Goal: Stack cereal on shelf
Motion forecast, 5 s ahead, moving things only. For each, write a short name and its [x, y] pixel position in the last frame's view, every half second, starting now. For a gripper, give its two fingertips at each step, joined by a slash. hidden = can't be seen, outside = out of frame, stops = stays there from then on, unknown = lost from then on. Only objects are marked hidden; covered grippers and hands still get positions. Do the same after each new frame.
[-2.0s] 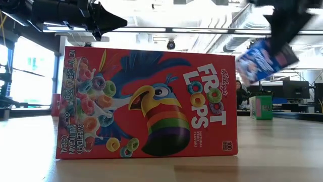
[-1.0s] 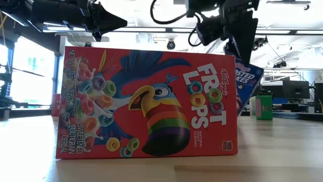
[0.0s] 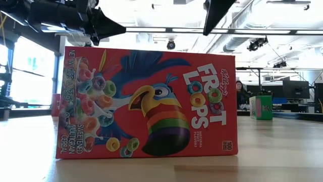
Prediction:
robot's left gripper: [126, 30]/[126, 30] [126, 30]/[126, 30] [126, 30]/[126, 30] [126, 30]/[126, 30] [126, 32]/[126, 32] [126, 32]/[126, 32] [126, 33]/[126, 33] [125, 37]/[125, 37] [126, 38]/[126, 38] [125, 41]/[125, 41] [125, 41]/[125, 41]
robot's right gripper: [206, 33]/[204, 36] [201, 27]/[201, 28] [214, 27]/[213, 36] [208, 58]/[204, 61] [215, 74]/[208, 76] [215, 73]/[211, 76] [185, 47]/[185, 52] [204, 60]/[203, 65] [198, 68]/[198, 73] [203, 75]/[203, 78] [204, 81]/[204, 83]

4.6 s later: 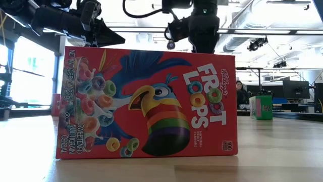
robot's right gripper: [201, 74]/[201, 78] [204, 81]/[203, 83] [176, 59]/[176, 61] [167, 71]/[166, 72] [165, 78]/[165, 78] [165, 78]/[165, 78] [166, 77]/[166, 77] [166, 71]/[166, 70] [169, 53]/[168, 54] [156, 74]/[156, 74] [156, 83]/[157, 83]

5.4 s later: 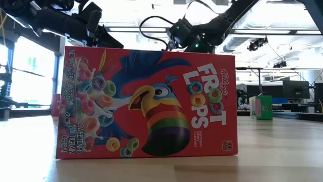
robot's right gripper: [160, 90]/[160, 90] [162, 91]/[162, 91] [170, 91]/[170, 91] [171, 88]/[171, 88] [175, 88]/[175, 88] [172, 86]/[172, 86] [177, 91]/[177, 91] [174, 87]/[174, 87] [164, 85]/[164, 85] [162, 80]/[162, 80] [158, 70]/[158, 70]

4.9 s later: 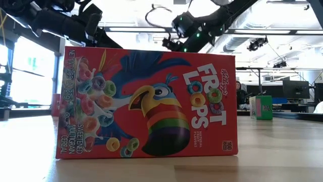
robot's left gripper: [123, 49]/[123, 49] [124, 47]/[124, 47] [124, 47]/[124, 47] [124, 40]/[124, 40] stops
robot's right gripper: [159, 77]/[159, 77] [173, 74]/[173, 74] [242, 89]/[245, 89] [242, 97]/[260, 97] [250, 101]/[271, 100] [253, 103]/[274, 102] [255, 101]/[276, 99] [256, 101]/[276, 98] [261, 105]/[282, 103] [254, 103]/[274, 101] [249, 102]/[268, 102]

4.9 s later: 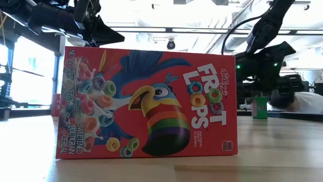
green Apple Jacks box: [259, 108] [259, 108] [263, 108] [266, 107] [261, 103] [257, 99] [254, 96] [254, 96] [254, 96] [254, 96] [244, 89]
robot's right gripper: [250, 102]/[270, 101] [250, 102]/[270, 101] [254, 102]/[267, 102] [265, 103]/[277, 101] [254, 74]/[262, 71] [263, 75]/[262, 74] [230, 61]/[230, 62] [245, 42]/[244, 44] [260, 50]/[258, 52] [258, 61]/[256, 62] [253, 80]/[251, 80]

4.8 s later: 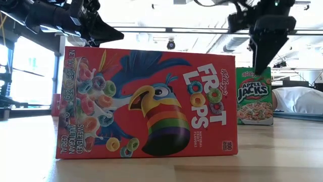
green Apple Jacks box: [254, 96] [228, 79] [203, 62] [182, 48] hidden hidden hidden hidden hidden hidden hidden
robot's left gripper: [124, 36]/[124, 36] [123, 37]/[123, 37] [115, 39]/[115, 39] [109, 40]/[109, 40] [109, 40]/[109, 40] [109, 41]/[109, 41] [109, 40]/[109, 40] [109, 30]/[109, 30] [116, 26]/[116, 25] [144, 57]/[144, 57] [144, 81]/[144, 81]
robot's right gripper: [257, 76]/[255, 75] [251, 79]/[249, 80] [233, 64]/[233, 66] [170, 41]/[171, 44] [142, 64]/[143, 65] [139, 75]/[141, 75] [135, 68]/[137, 68] [144, 43]/[144, 44] [154, 38]/[154, 38] [181, 14]/[181, 14] [182, 12]/[182, 12]

